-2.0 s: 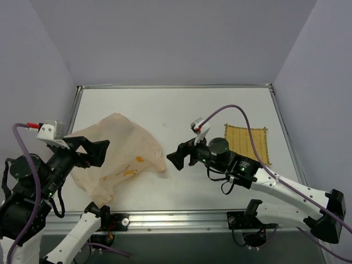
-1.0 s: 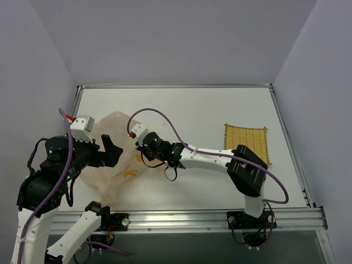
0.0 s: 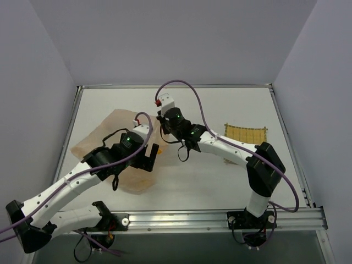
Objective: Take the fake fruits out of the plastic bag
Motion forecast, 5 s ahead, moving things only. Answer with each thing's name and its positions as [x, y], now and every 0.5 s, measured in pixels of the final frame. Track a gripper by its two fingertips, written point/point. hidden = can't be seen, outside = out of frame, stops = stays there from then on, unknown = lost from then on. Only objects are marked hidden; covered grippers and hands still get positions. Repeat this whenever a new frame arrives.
peach plastic bag with banana print: [123, 148] [126, 146] [130, 142] [136, 142] [139, 145] [145, 142] [146, 146] [147, 151] [147, 155] [146, 155] [141, 147]
robot's left gripper: [135, 153]/[153, 160] [136, 158]/[155, 163] [137, 148]/[137, 148] [129, 138]/[129, 138] [138, 149]/[138, 149] [138, 128]/[138, 128] [134, 141]/[134, 141] [137, 150]/[137, 150] [117, 148]/[120, 149] [118, 160]/[122, 161] [119, 162]/[134, 170]
robot's right gripper: [161, 121]/[161, 121] [166, 117]/[166, 117] [175, 121]/[175, 121] [172, 124]/[172, 124] [168, 107]/[168, 107] [187, 119]/[187, 119] [188, 124]/[189, 124] [177, 124]/[193, 118] [147, 175]/[156, 164] [133, 178]/[136, 176] [125, 144]/[125, 144]

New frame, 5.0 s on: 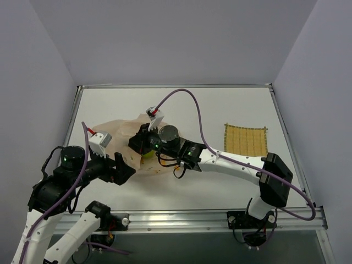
yellow-green pear: [147, 151] [147, 151] [147, 151] [146, 150] [146, 150] [146, 150] [145, 149] [148, 159] [155, 193] [150, 219] [144, 217]
robot's left gripper: [119, 162]/[135, 169] [132, 155]/[145, 160] [132, 154]/[132, 154] [128, 155]/[128, 155] [127, 161]/[127, 161] [126, 161]/[126, 161] [126, 161]/[126, 161] [126, 160]/[126, 160] [126, 160]/[126, 160] [126, 158]/[126, 158] [128, 156]/[128, 156]
robot's right gripper: [125, 143]/[125, 143] [122, 141]/[122, 141] [134, 147]/[143, 144] [148, 152]/[148, 152] [141, 148]/[154, 144] [140, 148]/[150, 144] [141, 150]/[150, 146] [144, 146]/[151, 143] [187, 122]/[190, 122] [213, 128]/[215, 128] [157, 193]/[166, 185]

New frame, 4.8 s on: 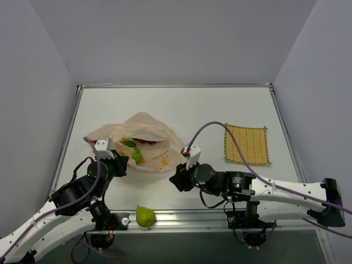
yellow-green pear: [145, 217] [141, 219] [140, 219] [144, 198] [207, 134] [234, 128] [237, 135] stops
bumpy green custard apple: [135, 155] [135, 154] [135, 153] [141, 151] [143, 150] stops
robot's left gripper: [128, 157]/[128, 157] [126, 154]/[126, 154] [125, 153]/[125, 153] [120, 155]/[120, 155] [122, 156]/[122, 156] [125, 156]/[125, 156] [125, 156]/[125, 156] [123, 157]/[123, 157] [117, 165]/[117, 165] [121, 170]/[121, 170] [123, 168]/[123, 168]
robot's right gripper: [170, 179]/[174, 176] [139, 213]/[154, 198] [130, 226]/[144, 209] [135, 213]/[146, 201] [195, 121]/[210, 121] [233, 126]/[244, 132] [230, 128]/[240, 135] [231, 120]/[245, 129] [154, 156]/[154, 155] [136, 158]/[150, 151] [133, 151]/[150, 146]

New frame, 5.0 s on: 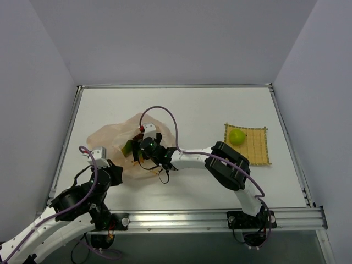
peach plastic bag with banana print: [135, 146] [135, 146] [137, 144] [139, 143] [141, 142] [144, 142] [145, 142] [145, 143] [143, 143] [135, 143] [133, 147]
bumpy green custard apple: [144, 150] [148, 151] [152, 151] [164, 157] [188, 152] hidden hidden [256, 135] [253, 136] [255, 138] [257, 141]
robot's left gripper: [123, 167]/[123, 167] [124, 166]/[124, 166] [128, 158]/[128, 158] [131, 153]/[131, 153] [134, 153]/[134, 153] [136, 153]/[136, 153] [137, 157]/[137, 157] [137, 159]/[137, 159] [134, 160]/[134, 160] [117, 165]/[117, 165] [115, 173]/[115, 173]
robot's right gripper: [134, 152]/[151, 146] [141, 155]/[152, 150] [142, 159]/[151, 150] [146, 180]/[144, 165] [178, 149]/[186, 140] [236, 123]/[250, 129] [263, 127]/[271, 137] [252, 128]/[260, 138] [255, 119]/[266, 133] [162, 151]/[164, 150] [134, 159]/[139, 156]

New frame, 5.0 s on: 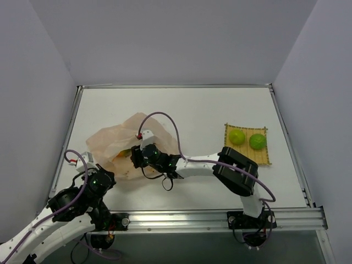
orange and green mango: [126, 151] [125, 150] [126, 147] [123, 153] [121, 157] [133, 147] [190, 142] [229, 147] [234, 149] hidden hidden
robot's left gripper: [114, 173]/[114, 173] [114, 175]/[114, 175] [115, 173]/[115, 173] [114, 172]/[114, 172] [113, 171]/[113, 171] [115, 168]/[115, 168] [121, 159]/[121, 159] [125, 159]/[125, 159] stops
robot's right gripper: [131, 158]/[138, 155] [117, 155]/[131, 144] [113, 145]/[122, 133] [120, 167]/[127, 155] [127, 168]/[131, 161] [130, 158]/[136, 151] [185, 154]/[194, 151] [221, 156]/[229, 160] [226, 158]/[234, 162] [233, 151]/[240, 156] [228, 148]/[240, 158]

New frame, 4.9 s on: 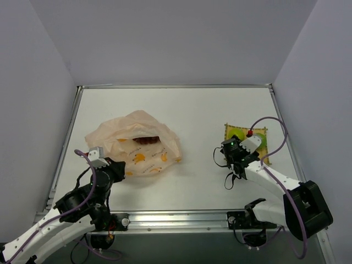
peach plastic bag with banana print: [135, 143] [134, 141] [133, 142] [130, 142] [128, 140] [130, 142] [134, 141] [138, 136] [139, 132] [140, 130] [141, 129]
bunch of dark red grapes: [146, 139] [146, 139] [146, 139] [146, 138] [145, 136] [144, 137] [147, 137] [189, 118] [255, 132] [263, 150] hidden
robot's left gripper: [125, 161]/[125, 161] [118, 159]/[118, 159] [117, 164]/[117, 164] [118, 164]/[118, 164] [122, 163]/[122, 163] [124, 159]/[124, 159] [127, 153]/[127, 153] [127, 144]/[127, 144] [125, 139]/[125, 139] [126, 137]/[126, 137] [128, 136]/[128, 136]
robot's right gripper: [229, 149]/[241, 159] [208, 142]/[215, 143] [145, 153]/[146, 153] [136, 143]/[145, 131] [136, 143]/[145, 129] [139, 138]/[140, 137] [136, 140]/[137, 139] [163, 117]/[164, 116] [257, 130]/[258, 131] [267, 150]/[268, 152] [261, 147]/[262, 148]

